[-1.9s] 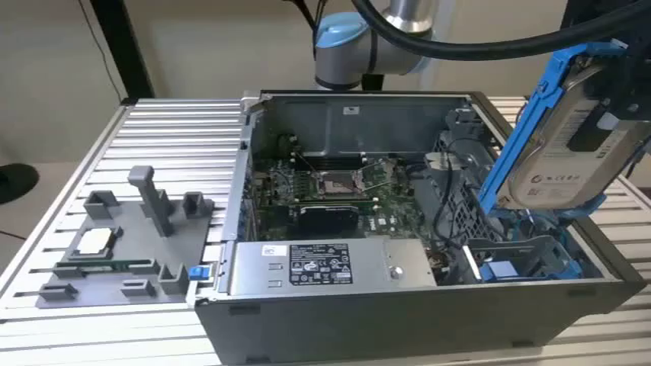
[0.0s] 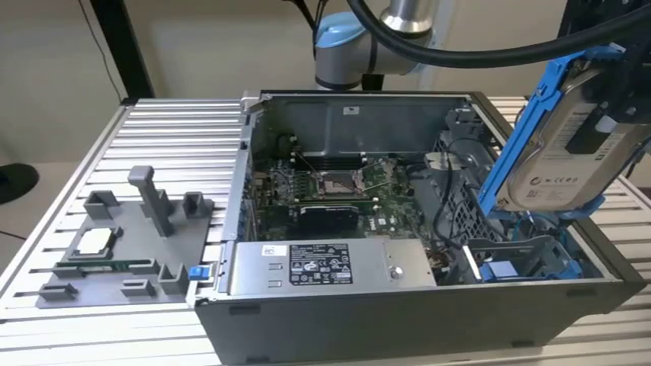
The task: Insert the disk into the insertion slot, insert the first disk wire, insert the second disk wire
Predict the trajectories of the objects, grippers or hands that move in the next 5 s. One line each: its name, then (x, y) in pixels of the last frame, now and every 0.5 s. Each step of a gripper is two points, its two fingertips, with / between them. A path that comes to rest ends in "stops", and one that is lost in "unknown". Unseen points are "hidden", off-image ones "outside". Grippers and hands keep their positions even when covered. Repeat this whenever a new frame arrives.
hard disk in blue caddy: (574, 140) (575, 141) (577, 143) (585, 147) (587, 151) (585, 154) (583, 158) (581, 161) (578, 166) (575, 171) (572, 177)
gripper: (568, 141)/(568, 141) (568, 141)/(568, 141) (572, 143)/(572, 143) (580, 146)/(580, 146) (581, 151)/(581, 151) (577, 159)/(577, 159) (575, 162)/(575, 162) (575, 162)/(575, 162) (572, 166)/(572, 166) (567, 174)/(567, 174) (563, 178)/(563, 178)

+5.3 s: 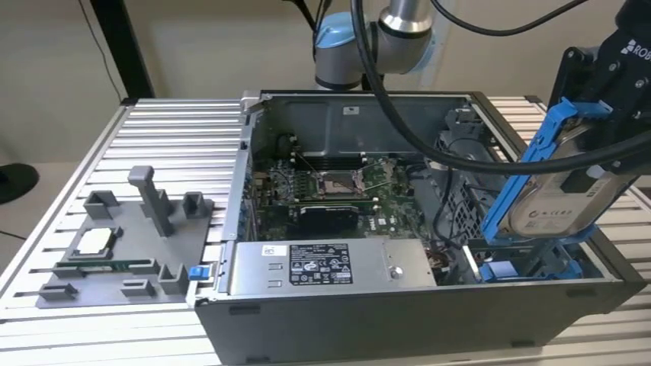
hard disk in blue caddy: (570, 180) (569, 182) (568, 184) (566, 186) (565, 188) (562, 190) (557, 193) (555, 197) (554, 199) (552, 201) (551, 203)
gripper: (563, 179)/(563, 179) (562, 180)/(562, 180) (561, 182)/(561, 182) (560, 183)/(560, 183) (559, 185)/(559, 185) (556, 188)/(556, 188) (552, 190)/(552, 190) (549, 194)/(549, 194) (549, 197)/(549, 197) (547, 199)/(547, 199) (545, 201)/(545, 201)

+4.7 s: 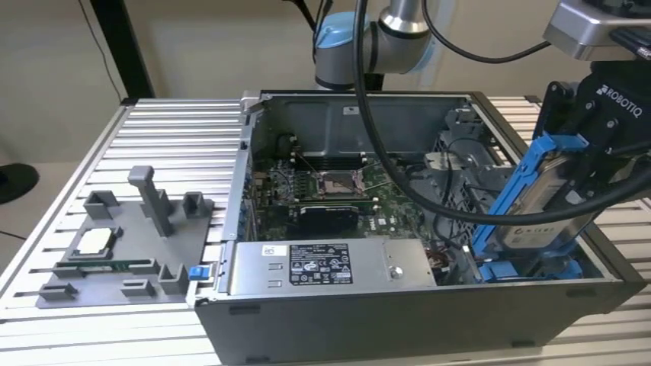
hard disk in blue caddy: (551, 202) (550, 204) (549, 206) (549, 208) (548, 209) (547, 211) (545, 213) (543, 217) (540, 221) (536, 226) (532, 231)
gripper: (546, 200)/(546, 200) (544, 201)/(544, 201) (545, 201)/(545, 201) (544, 202)/(544, 202) (543, 203)/(543, 203) (542, 205)/(542, 205) (540, 207)/(540, 207) (539, 208)/(539, 208) (535, 213)/(535, 213) (531, 219)/(531, 219) (527, 224)/(527, 224)

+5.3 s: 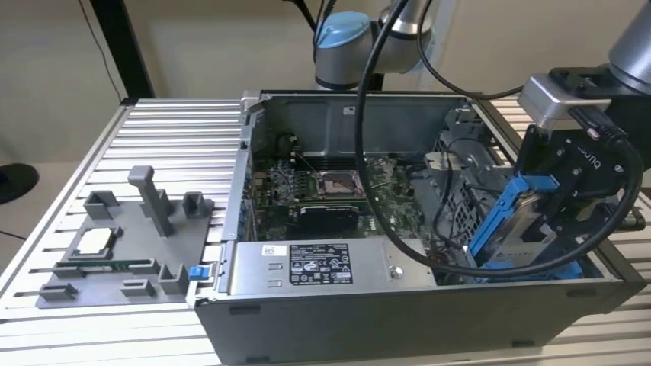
hard disk in blue caddy: (530, 234) (508, 260) (495, 276) stops
gripper: (525, 227)/(525, 227) (513, 191)/(554, 253) (520, 179)/(564, 242) (517, 169)/(560, 230) (510, 166)/(552, 225) (506, 170)/(549, 229) (500, 171)/(541, 229) stops

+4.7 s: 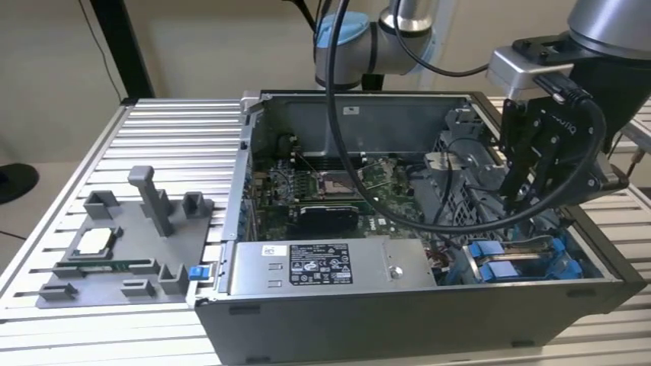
gripper: (498, 169)/(544, 225) (497, 169)/(541, 225) (495, 165)/(537, 222) (494, 165)/(536, 222) (509, 199)/(509, 199) (509, 199)/(509, 199) (509, 200)/(509, 200) (515, 207)/(515, 207) (520, 215)/(520, 215) (528, 220)/(528, 220) (536, 223)/(536, 223)

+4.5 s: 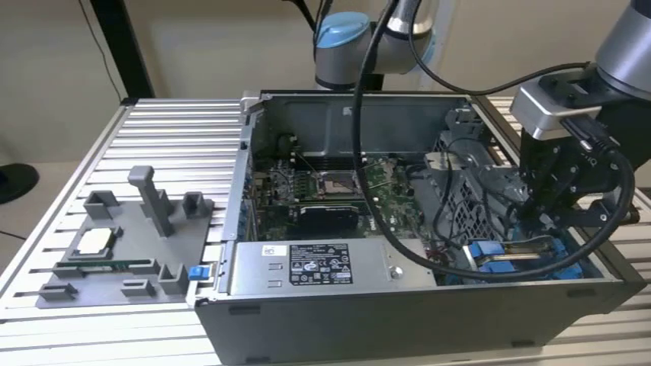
gripper: (528, 220)/(528, 220) (536, 223)/(536, 223) (537, 223)/(537, 223) (536, 225)/(536, 225) (533, 229)/(533, 229) (532, 232)/(532, 232) stops

